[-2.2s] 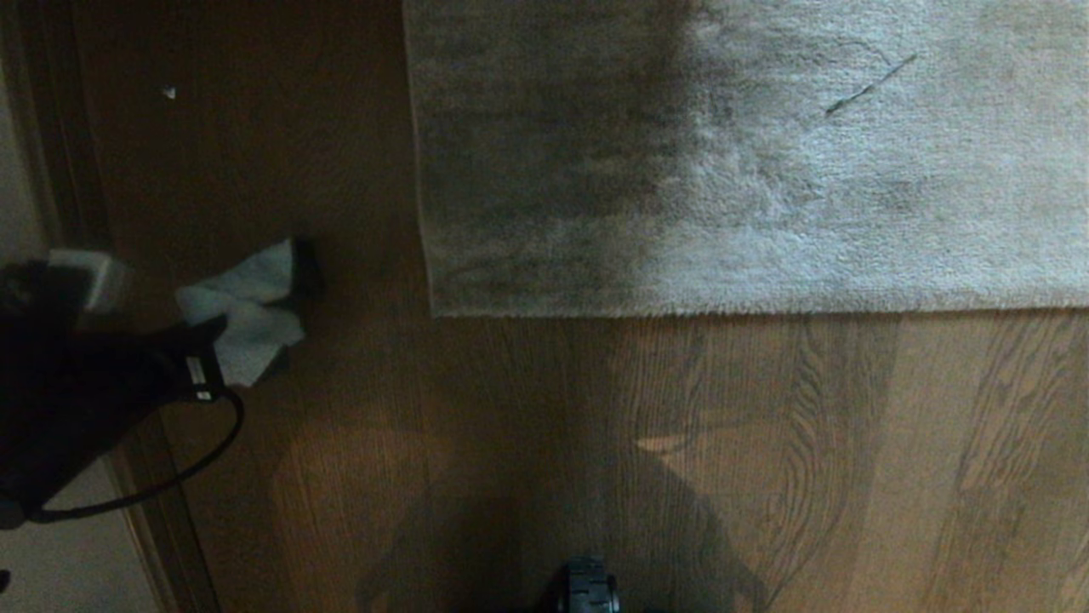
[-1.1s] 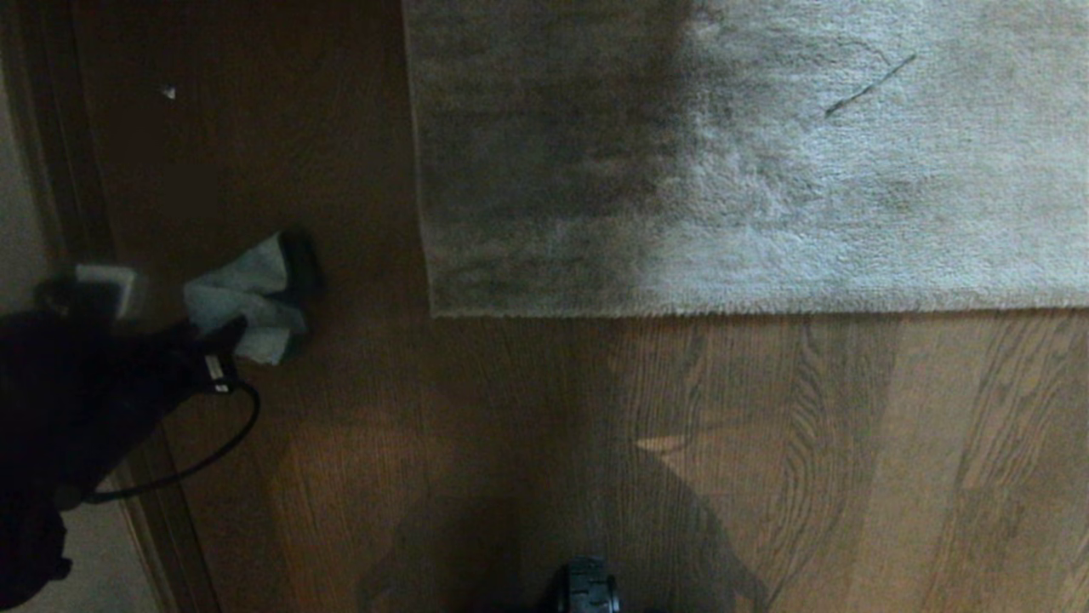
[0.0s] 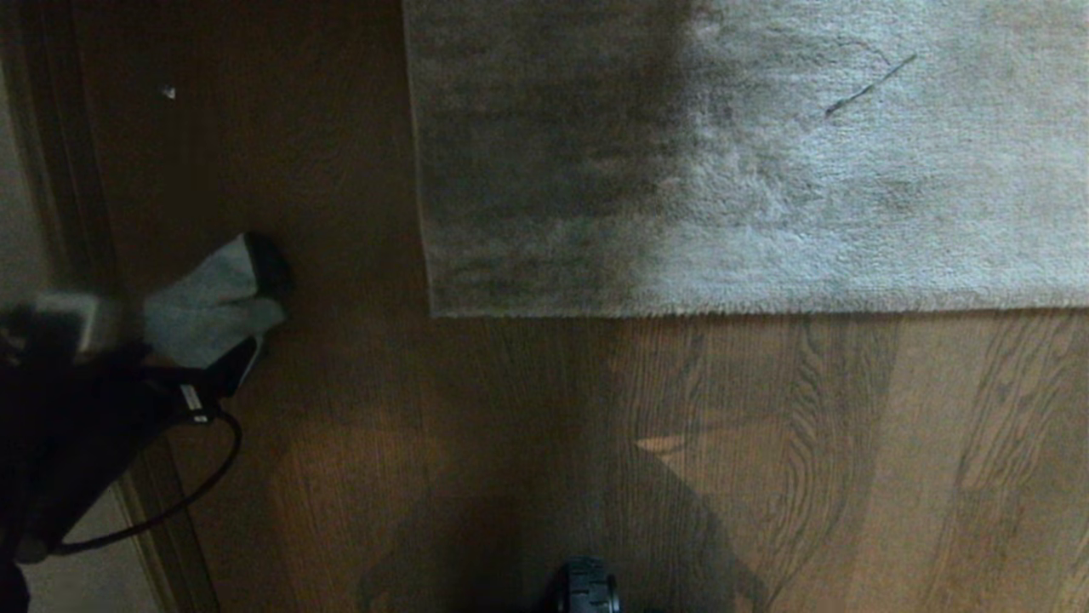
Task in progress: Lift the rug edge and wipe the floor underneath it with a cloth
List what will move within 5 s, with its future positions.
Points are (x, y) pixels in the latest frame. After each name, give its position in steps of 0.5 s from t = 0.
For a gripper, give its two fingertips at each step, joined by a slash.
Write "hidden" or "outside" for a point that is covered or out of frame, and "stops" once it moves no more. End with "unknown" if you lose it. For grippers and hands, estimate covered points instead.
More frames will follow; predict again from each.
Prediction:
gray cloth: (218, 306) (230, 302) (242, 297) stops
robot's left gripper: (156, 345)/(252, 343) (127, 363)/(235, 359) (126, 395)/(237, 389) (148, 403)/(204, 399) (163, 394)/(166, 394) (144, 419)/(147, 419) (151, 538)/(154, 537) outside outside outside outside

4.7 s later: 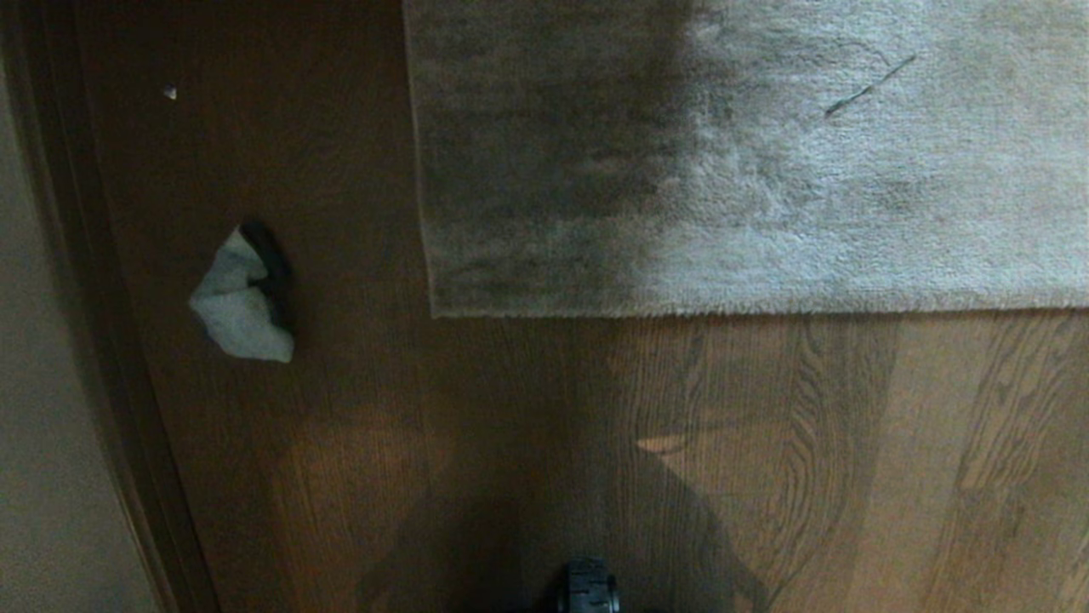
gray cloth: (243, 296) (243, 296) (243, 296) (243, 296) (243, 296) (243, 296) (243, 296) (254, 303) (278, 321) (304, 340) (324, 360)

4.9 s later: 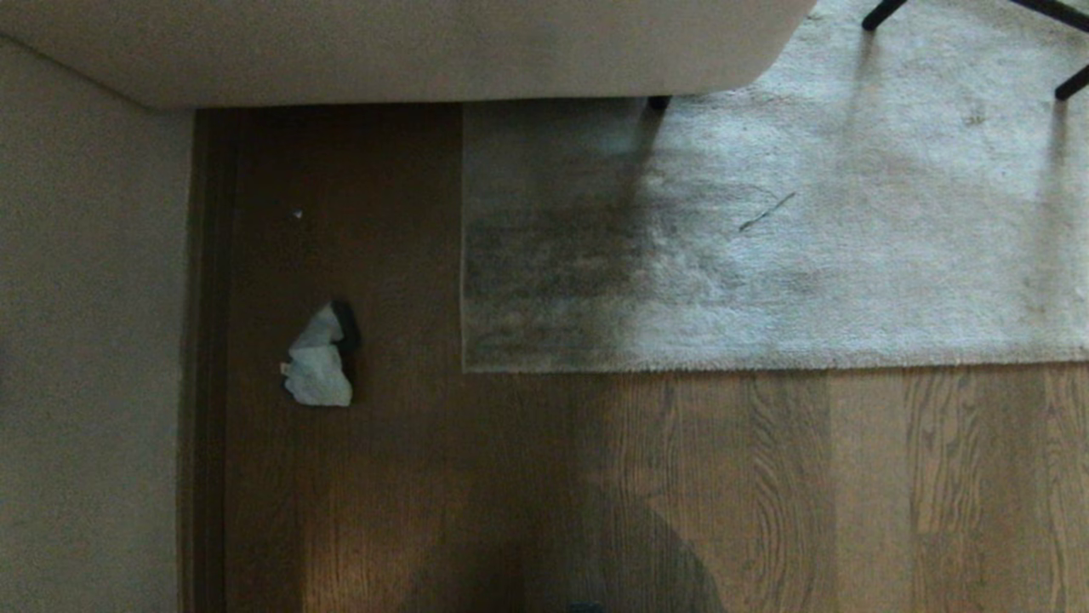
gray cloth: (322, 358) (336, 378) (349, 398) (359, 421) (366, 444) (372, 467) (376, 491) (379, 516) (381, 541) stops

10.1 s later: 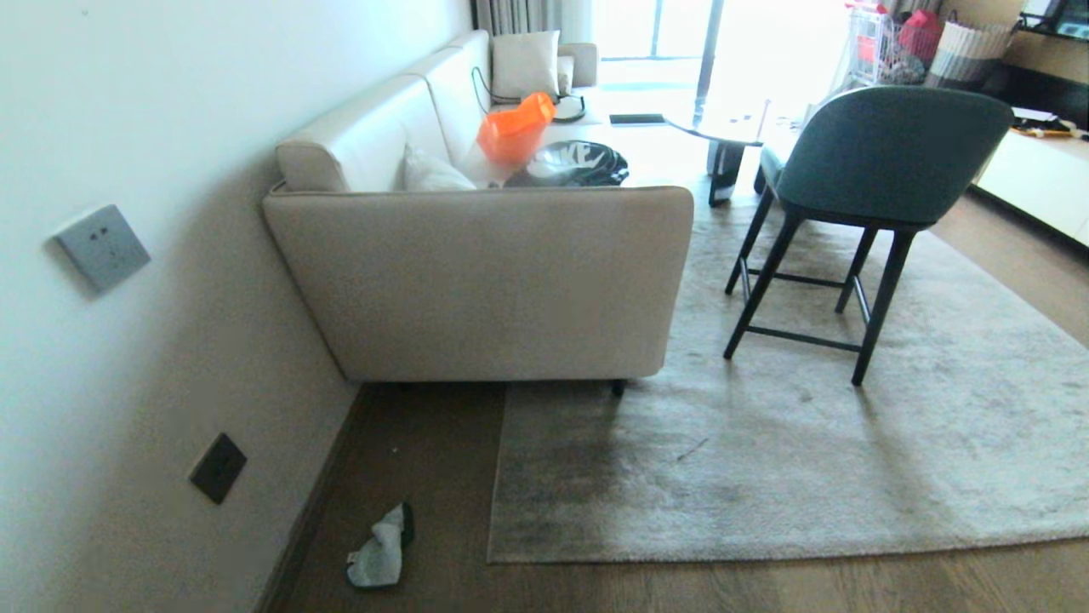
gray cloth: (381, 550) (381, 550) (386, 559) (396, 571) (404, 584) (410, 593) (415, 600) stops

